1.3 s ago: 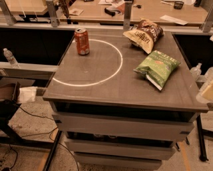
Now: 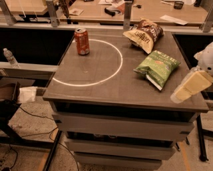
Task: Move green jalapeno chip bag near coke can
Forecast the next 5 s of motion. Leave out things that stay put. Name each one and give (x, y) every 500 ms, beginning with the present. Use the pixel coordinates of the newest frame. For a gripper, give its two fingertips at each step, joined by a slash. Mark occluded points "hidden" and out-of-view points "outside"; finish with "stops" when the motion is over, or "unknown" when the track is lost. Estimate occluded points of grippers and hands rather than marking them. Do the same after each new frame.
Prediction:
robot gripper with beige fingers: (174, 100)/(202, 61) (167, 97)/(195, 60) (160, 95)/(188, 60) (155, 92)/(183, 59) (156, 88)/(184, 56) (153, 87)/(181, 57) (148, 85)/(176, 57) (145, 84)/(172, 59) (145, 83)/(169, 60) (147, 81)/(167, 63) (150, 78)/(159, 69)

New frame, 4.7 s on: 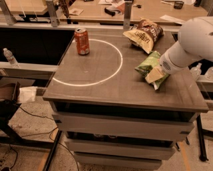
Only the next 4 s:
green jalapeno chip bag: (155, 69) (155, 68) (155, 66) (148, 60) (139, 56) (128, 54) (118, 57) (107, 57) (98, 54)
robot gripper with beige fingers: (147, 80)/(165, 64) (150, 77)/(158, 69) (151, 75)/(156, 70) (144, 69)/(149, 64) (135, 64)/(139, 59) (125, 62)/(128, 58) (114, 65)/(117, 60) (104, 65)/(108, 61) (96, 62)/(99, 58)

